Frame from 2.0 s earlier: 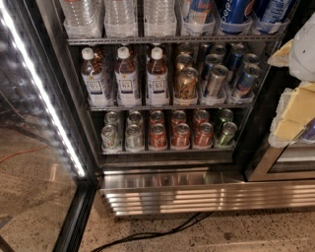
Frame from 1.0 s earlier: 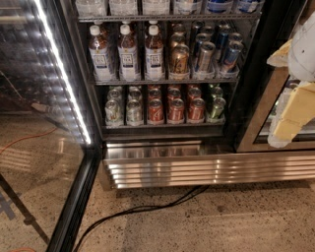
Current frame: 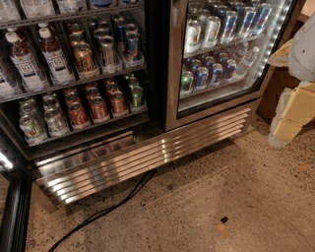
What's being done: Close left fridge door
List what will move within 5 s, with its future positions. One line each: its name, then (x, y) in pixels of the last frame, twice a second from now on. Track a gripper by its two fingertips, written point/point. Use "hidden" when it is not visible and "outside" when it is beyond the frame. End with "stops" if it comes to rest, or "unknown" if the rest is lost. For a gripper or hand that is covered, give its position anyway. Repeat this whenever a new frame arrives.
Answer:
steel-framed glass fridge door: (9, 202) hidden (2, 217) (6, 205) (11, 197) (15, 188) (19, 185) (22, 166) (26, 143) (71, 80) (138, 76)

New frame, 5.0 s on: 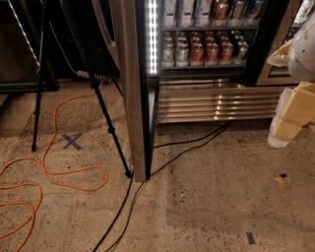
steel-framed glass fridge door: (138, 76) (138, 76) (139, 76) (138, 76) (138, 76) (138, 76) (138, 76) (138, 76) (138, 76) (158, 78) (218, 84)
robot gripper: (267, 61)/(276, 145) (248, 63)/(255, 140) (214, 73)/(219, 142) (177, 85)/(185, 152) (150, 96)/(160, 164) (154, 94)/(163, 161) (158, 92)/(166, 158) (156, 93)/(164, 160) (156, 93)/(162, 161) (144, 97)/(150, 165) (145, 97)/(151, 164)

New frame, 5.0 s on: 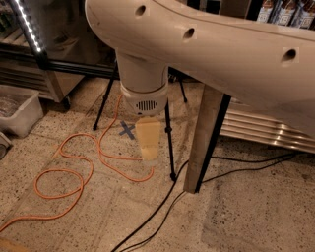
steel-framed glass fridge door: (218, 84) (203, 90) (244, 101) (226, 97) (202, 86) (163, 81) (157, 86) (159, 86) (170, 71) (168, 87) (167, 89)
robot gripper: (145, 97)/(151, 164) (144, 97)/(150, 165) (144, 97)/(150, 165) (145, 97)/(151, 165) (145, 97)/(151, 165) (145, 97)/(151, 165) (145, 97)/(151, 165) (141, 98)/(146, 167) (145, 78)/(147, 144) stops

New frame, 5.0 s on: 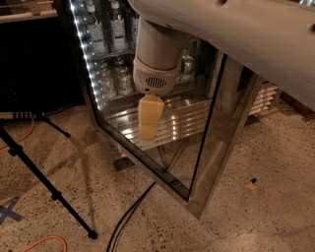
steel-framed glass fridge door: (167, 89) (145, 85) (133, 85) (126, 87) (121, 89) (113, 92) (106, 101) (106, 101) (108, 101) (114, 100) (121, 98)
robot gripper: (144, 78)/(146, 144) (145, 78)/(147, 144) (145, 78)/(148, 144) (146, 78)/(148, 144) (146, 78)/(148, 144) (145, 78)/(147, 144) (145, 78)/(147, 144) (145, 81)/(147, 141) (145, 91)/(147, 131) (146, 97)/(147, 126) (146, 103)/(148, 121)

